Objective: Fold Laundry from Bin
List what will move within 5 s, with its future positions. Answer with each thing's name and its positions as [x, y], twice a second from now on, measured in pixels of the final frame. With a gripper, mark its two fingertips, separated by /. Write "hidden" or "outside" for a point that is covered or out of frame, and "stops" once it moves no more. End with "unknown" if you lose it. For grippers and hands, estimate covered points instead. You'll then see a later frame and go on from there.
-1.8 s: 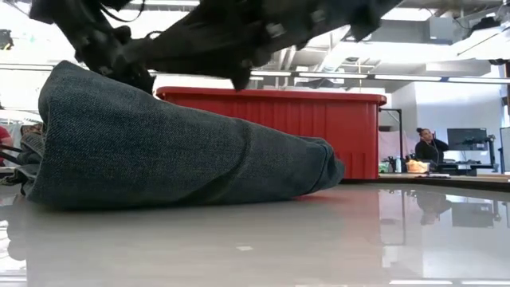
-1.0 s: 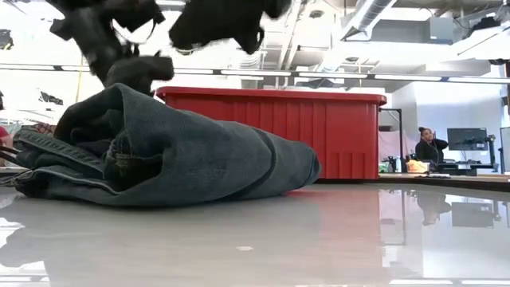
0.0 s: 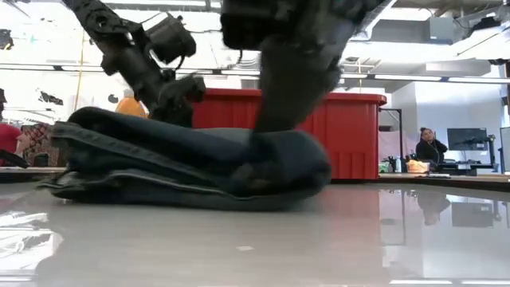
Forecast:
folded blue jeans: [188, 163] [197, 156] [201, 153] [202, 151] [204, 153] [207, 158] [210, 157] [222, 161] [375, 169] [428, 170] [437, 169]
left gripper: [182, 143]/[169, 145] [165, 101]/[139, 115] [126, 126]/[99, 137] [127, 143]/[106, 149] [181, 117]/[160, 125] [184, 132]/[170, 137] [198, 90]/[189, 96] [167, 97]/[159, 100] [167, 100]/[161, 104] [173, 97]/[167, 102] [181, 93]/[175, 98]
right gripper: [249, 159]/[267, 163] [265, 114]/[277, 121] [291, 116]/[301, 124] [279, 119]/[287, 126] [230, 95]/[238, 104] [249, 141]/[259, 152] [226, 51]/[233, 58] [147, 137]/[163, 143] [312, 156]/[331, 160] [398, 160]/[414, 165] [392, 147]/[405, 153]

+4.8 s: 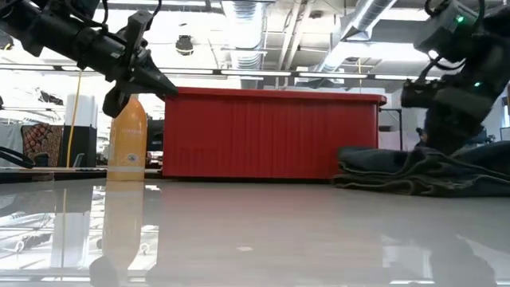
green crinkled garment: hidden hidden hidden hidden hidden hidden [309, 51] hidden [474, 72] [412, 104] [332, 139]
left gripper: [178, 92]/[172, 96] [186, 95]/[180, 99] [194, 98]/[188, 102] [197, 99]/[191, 103] [197, 99]/[191, 103] [196, 97]/[190, 101] [198, 88]/[192, 93] [199, 68]/[193, 74] [178, 46]/[172, 52] outside outside
right gripper: [416, 155]/[430, 161] [355, 136]/[367, 140] [294, 116]/[304, 120] [270, 109]/[279, 112] [270, 110]/[279, 113] [272, 82]/[280, 86] outside outside outside outside outside

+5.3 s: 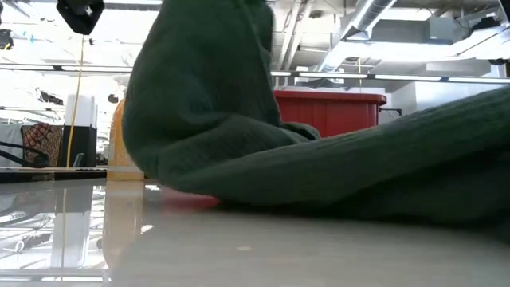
green crinkled garment: [303, 143] [339, 166] [339, 166] [339, 167] [335, 169] [327, 169] [324, 171] [310, 158] [269, 115] [227, 122] [253, 153]
left gripper: outside [175, 0]/[163, 0] [244, 22]/[238, 29] [243, 98]/[234, 101] [210, 137]/[197, 137] [183, 136]/[172, 136] [181, 136]/[170, 136] [179, 115]/[170, 115] [169, 48]/[160, 48] [107, 70]/[97, 70] [31, 144]/[19, 145]
right gripper: outside outside outside outside [481, 84]/[489, 80] [508, 120]/[508, 120] [508, 132]/[508, 132] [467, 95]/[475, 97] [356, 33]/[364, 38] [381, 58]/[394, 62] [437, 88]/[460, 90]

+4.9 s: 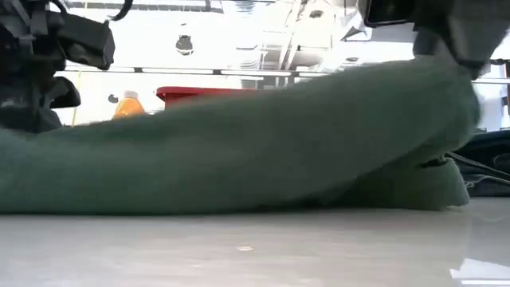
green crinkled garment: [259, 151] [231, 161] [231, 163] [239, 167] [247, 170] [251, 172] [251, 173] [262, 185] [259, 187] [258, 187] [253, 186]
left gripper: [38, 145]/[24, 147] [0, 140]/[0, 140] [0, 137]/[0, 137] [34, 130]/[27, 131] [68, 123]/[54, 125] [52, 118]/[37, 117] [56, 112]/[36, 112] [50, 159]/[34, 159] [51, 128]/[33, 126] [62, 81]/[43, 76] [0, 143]/[0, 140]
right gripper: [442, 80]/[466, 80] [414, 124]/[437, 132] [414, 206]/[426, 211] outside outside outside [397, 140]/[410, 142] [508, 189]/[508, 189] [508, 179]/[508, 179] stops

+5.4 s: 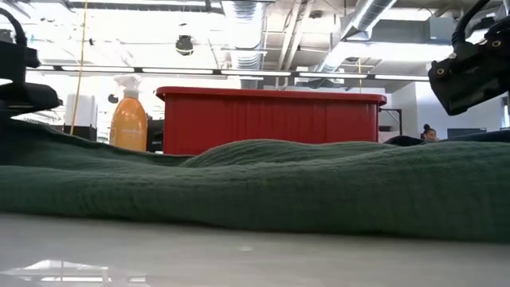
green crinkled garment: [253, 187] [246, 159] [249, 166] [259, 196] [267, 196] [267, 196] [267, 196] [263, 198] [255, 192] [256, 190] [259, 192]
left gripper: [0, 171]/[0, 171] [9, 109]/[0, 110] [7, 117]/[0, 118] [0, 171]/[0, 171] [0, 108]/[0, 104] [49, 132]/[40, 126] [59, 163]/[40, 159] [44, 169]/[26, 167] [39, 118]/[27, 117] [35, 114]/[23, 111] [38, 154]/[25, 151]
right gripper: [508, 177]/[508, 177] [508, 177]/[508, 177] [508, 176]/[508, 176] [508, 175]/[508, 175] [508, 112]/[508, 112] [506, 167]/[508, 167] [508, 166]/[508, 166] [508, 164]/[508, 164] [503, 176]/[508, 176] [488, 176]/[503, 176] [499, 145]/[505, 145]

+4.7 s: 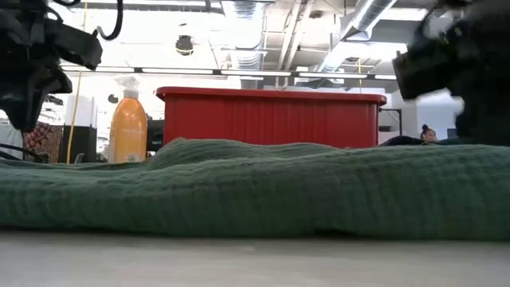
green crinkled garment: [259, 192] [259, 192] [251, 212] [251, 212] [251, 212] [251, 212] [251, 212] [248, 209] [245, 204] stops
left gripper: [30, 132]/[18, 128] [44, 169]/[30, 167] [0, 151]/[0, 147] [35, 121]/[30, 121] [0, 159]/[0, 158] [0, 182]/[0, 182] [0, 175]/[0, 175] [0, 159]/[0, 159] [0, 168]/[0, 168] [7, 160]/[5, 159] [36, 126]/[24, 118]
right gripper: [482, 171]/[498, 171] [508, 128]/[508, 128] [508, 163]/[508, 163] [492, 113]/[505, 122] [457, 105]/[484, 129] [426, 107]/[445, 139] [386, 100]/[402, 131] [340, 122]/[356, 143] [297, 154]/[319, 163] [316, 79]/[332, 103] [419, 102]/[434, 118]

